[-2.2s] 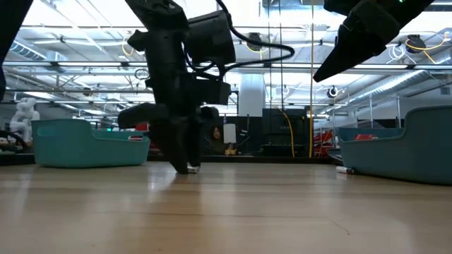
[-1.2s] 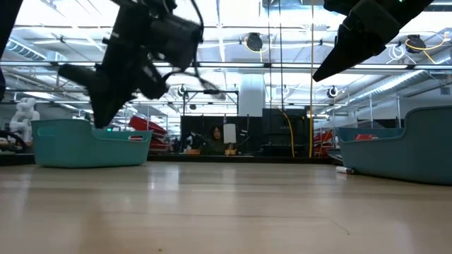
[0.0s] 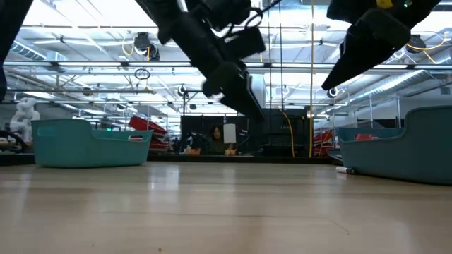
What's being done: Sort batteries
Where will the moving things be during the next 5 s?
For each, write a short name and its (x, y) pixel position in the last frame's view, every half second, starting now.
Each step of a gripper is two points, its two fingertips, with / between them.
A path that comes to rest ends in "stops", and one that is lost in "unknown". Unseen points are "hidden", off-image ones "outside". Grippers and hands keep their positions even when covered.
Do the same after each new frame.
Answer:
black and silver battery: (345, 170) (345, 170) (345, 170) (345, 170) hidden (354, 165) (364, 172) stops
robot's left gripper: (261, 116)/(260, 120) (313, 126)/(322, 127) (329, 149)/(343, 149) (332, 144)/(352, 144) (334, 161)/(355, 165) (340, 166)/(360, 169) (347, 171)/(365, 180) (362, 169)/(378, 181) (289, 140)/(289, 144) (198, 137)/(194, 141) (178, 85)/(178, 79)
robot's right gripper: (323, 88)/(322, 88) (328, 80)/(327, 80) (337, 43)/(336, 46) (336, 42)/(336, 46) (335, 39)/(334, 43) (336, 40)/(335, 44) (336, 40)/(335, 44) (336, 40)/(335, 44) (316, 60)/(316, 64) (312, 71)/(311, 77) (347, 146)/(335, 142)

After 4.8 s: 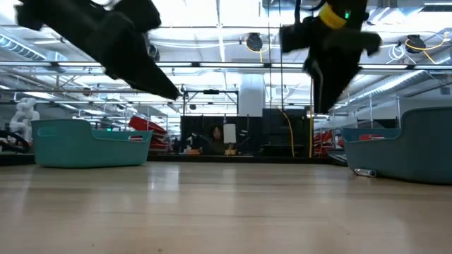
black and silver battery: (364, 172) (364, 172) hidden (323, 159) (253, 93) hidden hidden (196, 29) hidden hidden hidden
blue-grey plastic basket: (405, 147) (409, 147) (415, 147) stops
robot's left gripper: (181, 97)/(180, 92) (179, 81)/(179, 74) (176, 84)/(176, 79) (173, 89)/(171, 87) (171, 97)/(173, 93) (202, 63)/(210, 53) (210, 46)/(216, 39) (212, 45)/(213, 44) (180, 65)/(180, 64) (113, 99)/(116, 99) (123, 77)/(128, 79)
robot's right gripper: (320, 112)/(316, 112) (374, 172)/(354, 165) (371, 180)/(360, 177) (349, 180)/(349, 180) (259, 103)/(258, 103) (193, 27)/(193, 27) (196, 19)/(196, 19) (200, 27)/(201, 29) (231, 49)/(232, 56) (272, 120)/(274, 118) (276, 69)/(278, 69)

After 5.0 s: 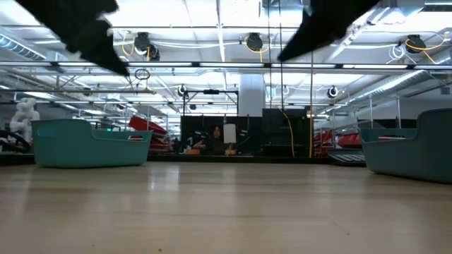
robot's left gripper: (123, 77)/(128, 79) (125, 59)/(129, 55) (119, 63)/(122, 56) (118, 59)/(121, 52) (116, 70)/(118, 63) (111, 83)/(112, 76) stops
robot's right gripper: (276, 69)/(278, 69) (300, 32)/(300, 35) (313, 39)/(313, 40) (328, 52)/(328, 52) (333, 55)/(333, 55) (333, 65)/(333, 65) (336, 88)/(336, 88) stops

